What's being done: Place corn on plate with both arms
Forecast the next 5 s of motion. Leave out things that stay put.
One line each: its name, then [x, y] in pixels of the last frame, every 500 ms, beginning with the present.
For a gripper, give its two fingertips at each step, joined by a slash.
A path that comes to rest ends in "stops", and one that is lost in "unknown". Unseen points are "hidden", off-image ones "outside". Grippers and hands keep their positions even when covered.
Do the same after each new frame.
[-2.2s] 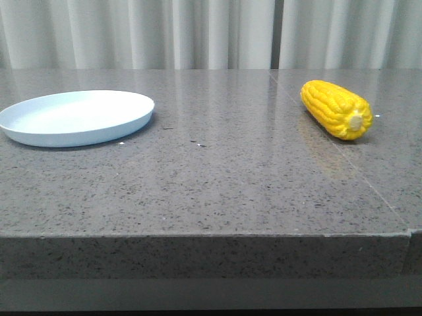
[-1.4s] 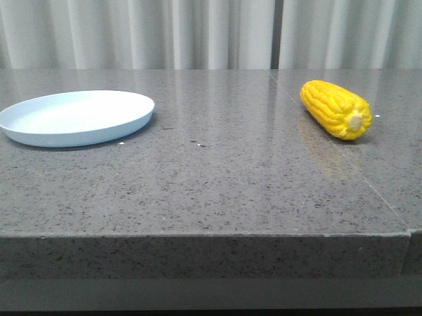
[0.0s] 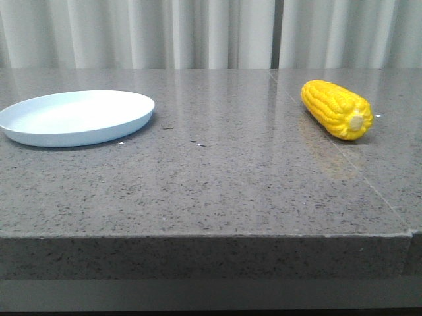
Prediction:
light blue plate: [76, 118] [76, 118] [76, 118] [76, 118] [76, 118] [76, 118] [76, 118] [76, 118] [87, 122] [117, 76] [173, 81]
left gripper: outside outside outside outside outside outside outside [42, 130]/[0, 128] [34, 125]/[15, 123] [55, 71]/[45, 70] [109, 71]/[99, 69]

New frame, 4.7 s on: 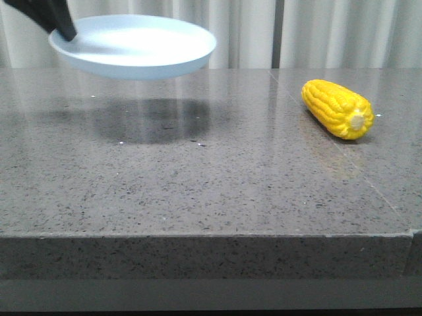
light blue plate: [133, 47] [198, 102] [202, 117] [204, 123] stops
left gripper: [70, 39]/[60, 38] [134, 91]/[124, 89] [124, 60]/[99, 62] outside outside outside outside outside outside outside outside

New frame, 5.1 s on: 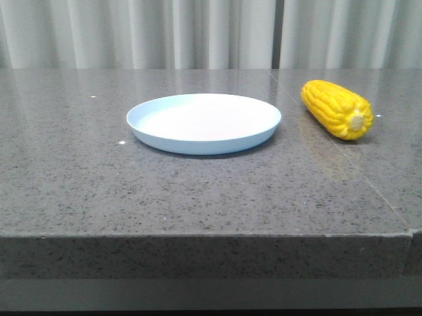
yellow corn cob: [337, 109] [337, 109] [337, 109] [338, 108] [274, 57] [225, 95] [201, 110] [190, 111] stops
right gripper: outside outside [325, 74]/[379, 83] [317, 95]/[357, 95] [253, 47]/[291, 46] [204, 89]/[240, 88] [211, 48]/[235, 50] [223, 9]/[238, 13] outside outside outside

